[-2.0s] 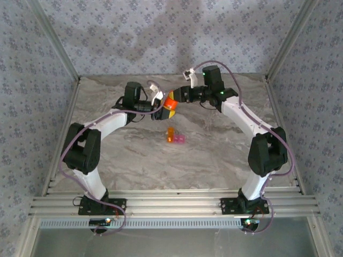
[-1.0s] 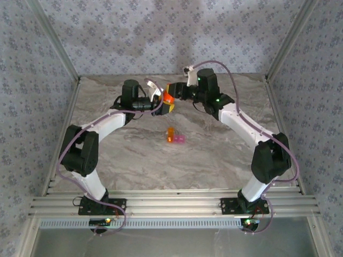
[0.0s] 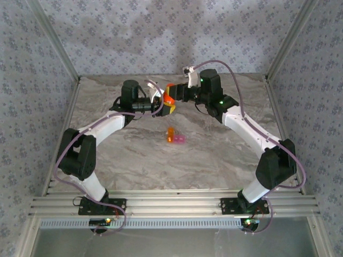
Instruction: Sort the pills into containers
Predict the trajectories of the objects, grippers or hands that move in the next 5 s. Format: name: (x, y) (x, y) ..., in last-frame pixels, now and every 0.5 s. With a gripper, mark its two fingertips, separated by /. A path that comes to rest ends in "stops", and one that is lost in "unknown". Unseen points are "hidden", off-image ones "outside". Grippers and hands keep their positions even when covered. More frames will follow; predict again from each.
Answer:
orange pill bottle: (169, 95) (170, 94) (172, 94) (174, 95) (176, 95) (177, 95) (178, 97) (179, 99) (181, 95) (181, 94) (180, 96)
robot's left gripper: (172, 99)/(175, 106) (174, 98)/(176, 105) (174, 91)/(176, 98) (178, 95)/(178, 103) (180, 100)/(179, 108) (181, 101)/(181, 108) (181, 101)/(181, 107) (179, 102)/(182, 108) (184, 96)/(185, 103) (184, 99)/(183, 106) (184, 102)/(183, 109)
robot's right gripper: (167, 90)/(173, 89) (166, 91)/(175, 90) (182, 98)/(192, 97) (188, 85)/(195, 81) (179, 91)/(186, 85) (179, 91)/(183, 87) (180, 91)/(184, 89) (179, 91)/(184, 92) (180, 82)/(189, 83) (186, 86)/(195, 80) (181, 91)/(189, 86)

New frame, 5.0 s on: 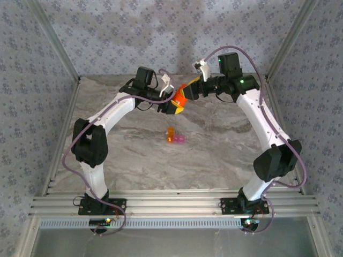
robot's left gripper: (184, 102)/(183, 109) (183, 102)/(182, 108) (180, 104)/(181, 110) (178, 107)/(180, 113) (184, 102)/(184, 109) (185, 102)/(183, 108) (185, 103)/(183, 109) (185, 102)/(183, 109) (179, 105)/(181, 111) (183, 96)/(185, 102) (186, 96)/(185, 102)
robot's right gripper: (181, 91)/(189, 86) (182, 90)/(185, 87) (179, 91)/(184, 90) (178, 94)/(183, 95) (184, 85)/(194, 85) (185, 88)/(193, 83) (182, 89)/(188, 84) (181, 91)/(184, 89) (175, 94)/(180, 94) (179, 90)/(189, 89) (187, 90)/(195, 85)

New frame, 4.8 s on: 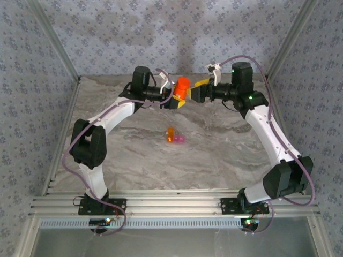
orange pill bottle: (181, 89) (182, 94) (181, 94) (180, 94) (180, 92) (180, 94) (180, 96) (180, 96) (180, 94) (181, 89) (182, 94)
robot's left gripper: (185, 95)/(185, 101) (186, 100)/(185, 106) (185, 100)/(185, 106) (183, 99)/(185, 105) (184, 96)/(184, 103) (185, 102)/(184, 108) (184, 103)/(183, 109) (183, 102)/(184, 108) (183, 99)/(185, 105) (186, 93)/(186, 100) (187, 101)/(186, 107)
robot's right gripper: (187, 91)/(195, 86) (183, 88)/(189, 84) (182, 87)/(186, 85) (179, 87)/(185, 85) (188, 90)/(197, 85) (181, 89)/(189, 85) (180, 89)/(184, 87) (179, 90)/(183, 88) (177, 86)/(184, 85) (188, 88)/(197, 82) (183, 88)/(191, 83)

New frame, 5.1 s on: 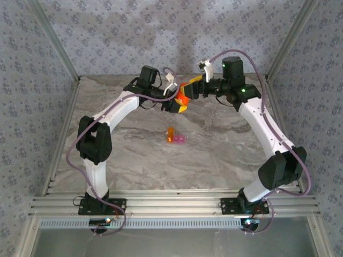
orange pill bottle: (183, 95) (183, 95) (183, 96) (183, 94) (187, 90) (187, 93) (186, 97) (186, 97) (190, 103) (198, 111) (206, 117)
robot's left gripper: (187, 101)/(186, 107) (187, 102)/(186, 108) (184, 103)/(186, 109) (185, 98)/(187, 104) (192, 96)/(192, 103) (192, 102)/(190, 108) (191, 104)/(190, 110) (191, 104)/(190, 110) (189, 100)/(190, 112) (172, 90)/(182, 103) (158, 90)/(172, 98)
robot's right gripper: (181, 89)/(190, 83) (181, 90)/(186, 87) (180, 92)/(185, 91) (180, 88)/(189, 87) (189, 90)/(198, 84) (183, 92)/(189, 89) (182, 94)/(188, 90) (182, 95)/(187, 91) (183, 94)/(190, 93) (197, 101)/(206, 101) (203, 111)/(211, 110)

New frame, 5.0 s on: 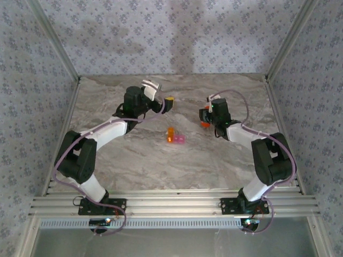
robot's left gripper: (158, 90)/(172, 98) (154, 96)/(169, 102) (151, 100)/(167, 105) (154, 108)/(166, 113) (160, 112)/(164, 113) (168, 116)/(168, 116) (171, 121)/(171, 121) (171, 126)/(171, 126) (172, 130)/(172, 130) (170, 136)/(170, 136) (170, 138)/(170, 138)
robot's right gripper: (203, 111)/(211, 110) (201, 113)/(212, 112) (196, 103)/(209, 101) (177, 122)/(185, 120) (179, 134)/(186, 132) (179, 140)/(186, 138) (179, 139)/(185, 137) stops

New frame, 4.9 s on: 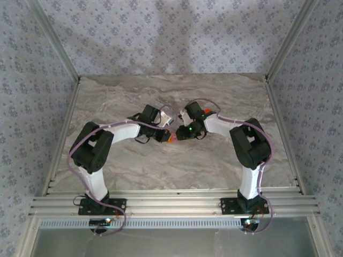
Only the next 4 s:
robot's left gripper: (170, 137)/(170, 137) (169, 137)/(169, 137) (170, 136)/(170, 136) (169, 136)/(172, 138) (170, 137)/(170, 137) (170, 136)/(170, 136) (166, 126)/(171, 129) (140, 109)/(157, 113) (94, 115)/(113, 113)
robot's right gripper: (178, 137)/(183, 137) (178, 137)/(183, 136) (178, 135)/(182, 135) (177, 135)/(182, 135) (178, 135)/(183, 135) (178, 135)/(182, 134) (178, 132)/(184, 132) (183, 107)/(199, 106) (240, 112)/(258, 120)

